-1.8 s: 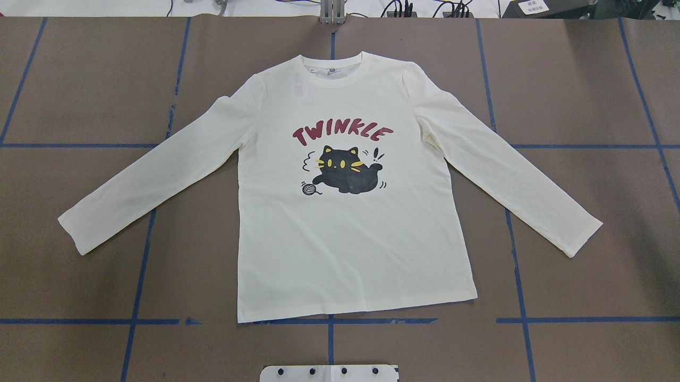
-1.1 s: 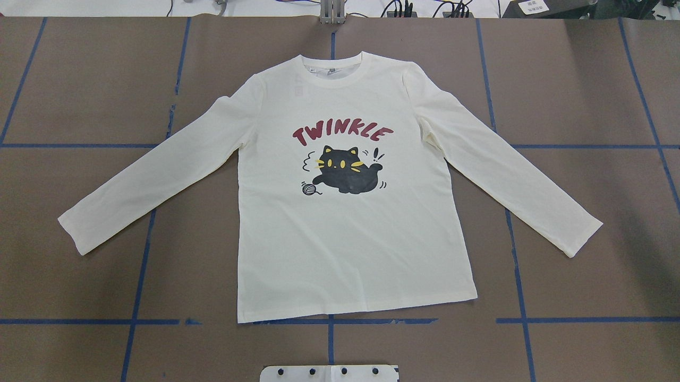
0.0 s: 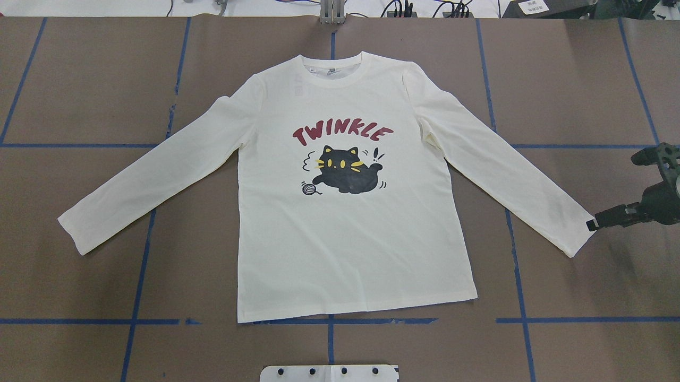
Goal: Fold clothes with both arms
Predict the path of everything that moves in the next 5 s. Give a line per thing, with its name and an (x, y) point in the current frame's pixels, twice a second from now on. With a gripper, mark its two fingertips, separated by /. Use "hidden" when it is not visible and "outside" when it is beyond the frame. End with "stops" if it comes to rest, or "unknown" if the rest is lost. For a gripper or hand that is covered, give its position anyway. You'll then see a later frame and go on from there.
white long-sleeved shirt: (341, 187) (341, 187) (341, 187) (341, 187) (340, 187) (338, 186) (334, 186) (328, 187) stops
robot's left gripper: outside outside outside outside outside outside outside outside outside outside (17, 188)/(50, 186)
robot's right gripper: (590, 226)/(622, 224) (587, 221)/(621, 224) (581, 225)/(614, 231) (577, 223)/(598, 227) (582, 220)/(587, 221) (566, 208)/(567, 208) (454, 148)/(455, 149) (314, 102)/(314, 103) (229, 129)/(235, 131) (200, 136)/(229, 148) (305, 129)/(341, 149)

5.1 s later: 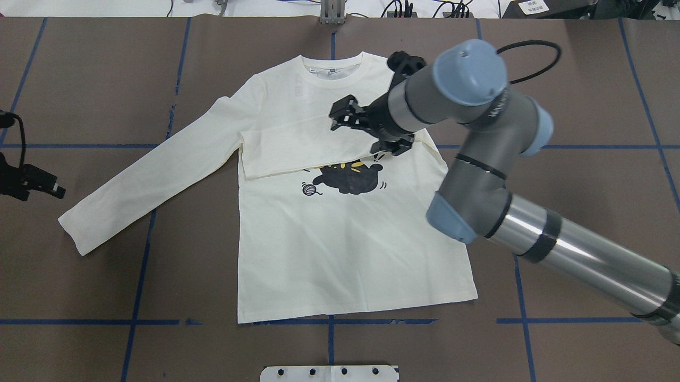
white long-sleeved shirt: (324, 189) (324, 189) (324, 189) (324, 189) (324, 189) (325, 189) (331, 189) (340, 190) (345, 191) stops
robot's left gripper: (27, 194)/(60, 193) (50, 211)/(81, 210) (49, 211)/(78, 210) (54, 215)/(81, 214) (63, 218)/(77, 218) (82, 221)/(83, 221) (163, 187)/(163, 186) (314, 106)/(315, 105) (405, 118)/(406, 118) (409, 131)/(424, 123) (322, 151)/(354, 135)
robot's right gripper: (325, 127)/(361, 148) (384, 116)/(419, 140) (389, 117)/(424, 141) (390, 118)/(424, 142) (390, 119)/(425, 143) (393, 120)/(428, 144) (444, 106)/(478, 131) (503, 104)/(536, 127) (528, 100)/(560, 123) (527, 103)/(559, 125) (453, 154)/(487, 176)

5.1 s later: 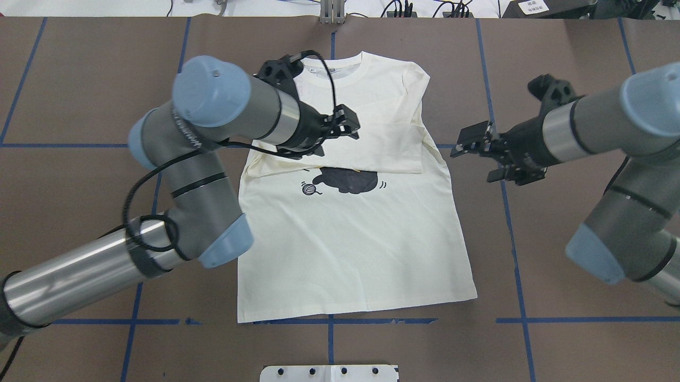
robot's left gripper: (309, 154)/(340, 139) (272, 165)/(304, 152) (270, 165)/(302, 152) (270, 166)/(302, 152) (271, 167)/(303, 152) (257, 235)/(291, 219) (224, 322)/(256, 304) (223, 331)/(250, 317) (226, 332)/(250, 319) (234, 329)/(254, 318) (240, 324)/(247, 320)
robot's right gripper: (442, 167)/(476, 189) (440, 248)/(473, 267) (458, 278)/(486, 294) (466, 285)/(483, 295) (472, 296)/(472, 296) (471, 288)/(471, 289) stops

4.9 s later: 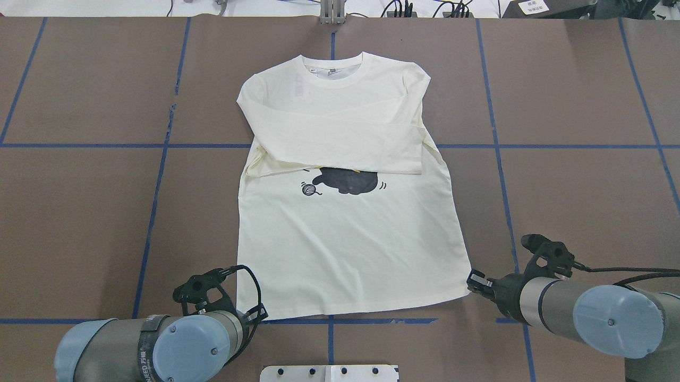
white long-sleeved shirt: (346, 191) (346, 191) (352, 214) (357, 214) (355, 188) (352, 161) (350, 153) stops
robot's left gripper: (237, 325)/(249, 319) (245, 319)/(246, 319) (237, 330)/(237, 330) (237, 304)/(238, 304) (246, 186)/(246, 186) (237, 117)/(238, 117) (242, 105)/(242, 105) (247, 104)/(248, 103) (247, 101)/(259, 93) stops
robot's right gripper: (471, 285)/(472, 285) (470, 285)/(470, 285) (482, 319)/(482, 320) (495, 314)/(495, 315) (474, 216)/(475, 216) (467, 128)/(467, 128) (457, 106)/(457, 106) (450, 107)/(450, 107) (438, 109)/(449, 112) (441, 171)/(467, 180) (441, 196)/(466, 211)

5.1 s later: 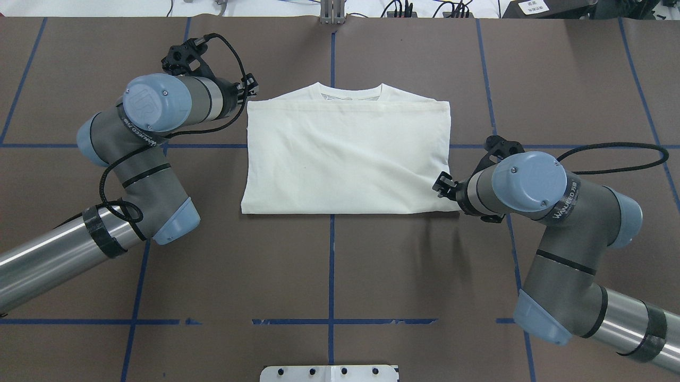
white long-sleeved shirt: (350, 153) (350, 153) (350, 153) (354, 157) (361, 165) (390, 215) (399, 248) stops
robot's left gripper: (242, 99)/(255, 91) (242, 99)/(255, 91) (243, 99)/(255, 92) (243, 99)/(256, 91) (244, 99)/(257, 91) (247, 97)/(260, 89) (267, 109)/(280, 100) (273, 189)/(289, 176) (272, 227)/(292, 212) stops
robot's right gripper: (442, 194)/(466, 210) (447, 184)/(471, 199) (445, 189)/(465, 202) (452, 199)/(452, 199) (461, 214)/(462, 214) (472, 280)/(473, 280) (452, 358)/(474, 367) (449, 278)/(493, 302) (459, 223)/(499, 250) stops

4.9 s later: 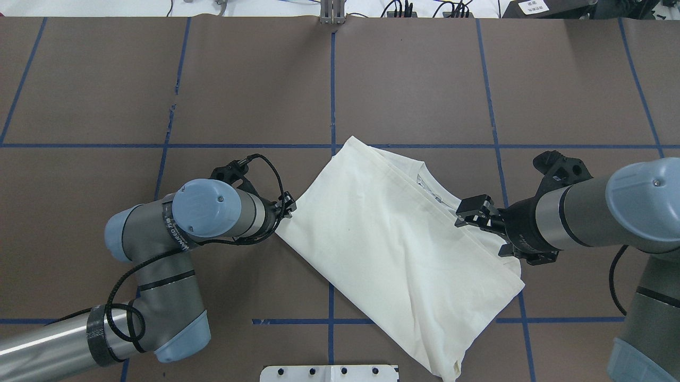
white long-sleeved shirt: (399, 249) (399, 249) (393, 246) (340, 212) (310, 172) stops
robot's left gripper: (271, 228)/(290, 214) (275, 228)/(288, 218) (274, 208)/(275, 207) (244, 134)/(245, 133) (259, 66)/(260, 65) (243, 74)/(255, 64) (225, 90)/(238, 79) stops
robot's right gripper: (458, 223)/(499, 250) (456, 222)/(495, 248) (455, 221)/(495, 248) (455, 221)/(495, 247) (440, 217)/(479, 243) (384, 222)/(421, 247) (341, 238)/(375, 262) (341, 246)/(366, 264) (350, 253)/(355, 256) (360, 247)/(361, 248) (367, 252)/(368, 253)

